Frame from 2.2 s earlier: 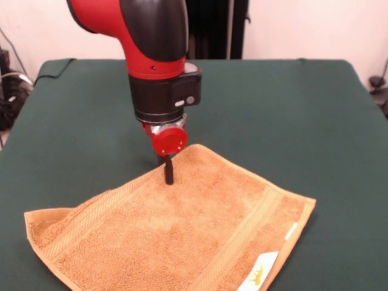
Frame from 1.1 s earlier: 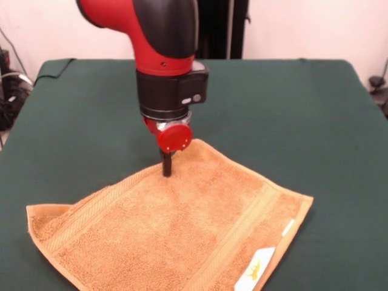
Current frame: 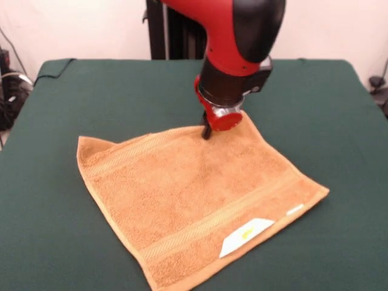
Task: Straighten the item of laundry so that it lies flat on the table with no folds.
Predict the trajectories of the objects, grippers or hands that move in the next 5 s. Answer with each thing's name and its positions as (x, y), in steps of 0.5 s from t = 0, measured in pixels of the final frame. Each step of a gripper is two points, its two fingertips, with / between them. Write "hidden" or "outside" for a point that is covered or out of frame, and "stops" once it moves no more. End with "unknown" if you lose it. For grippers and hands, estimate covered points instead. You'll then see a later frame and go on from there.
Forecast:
orange towel: (192, 192) (187, 178) (187, 165) (191, 155) (194, 147) (192, 151) (189, 156) (183, 171) stops
gripper: (201, 134)/(201, 134) (191, 121)/(191, 121) (191, 111)/(191, 111) (199, 90)/(199, 90) (204, 88)/(204, 88) (187, 98)/(187, 98) (166, 110)/(166, 110) (166, 123)/(163, 101) (167, 123)/(164, 101) (180, 124)/(176, 102) (176, 140)/(171, 121)

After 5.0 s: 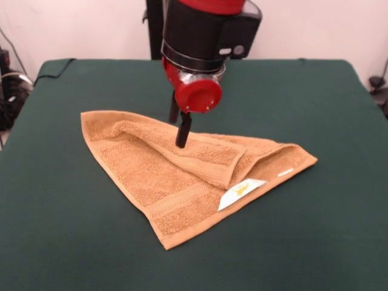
gripper: (175, 140)/(170, 122) (150, 152)/(145, 139) (179, 145)/(173, 132) (189, 152)/(181, 141) (224, 146)/(213, 134) (256, 127)/(244, 114) (258, 129)/(248, 115) (240, 134)/(234, 119) (212, 136)/(210, 121) (172, 135)/(175, 121) (137, 138)/(143, 125)

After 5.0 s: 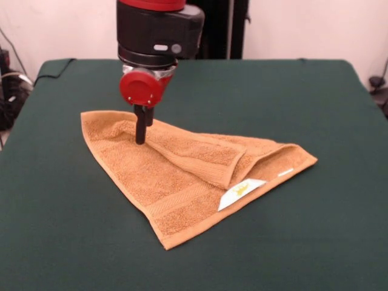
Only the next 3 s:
gripper: (137, 138)/(143, 125) (141, 139)/(147, 126) (151, 131)/(150, 117) (152, 128)/(143, 115) (179, 144)/(160, 134) (205, 145)/(181, 141) (216, 139)/(192, 140)

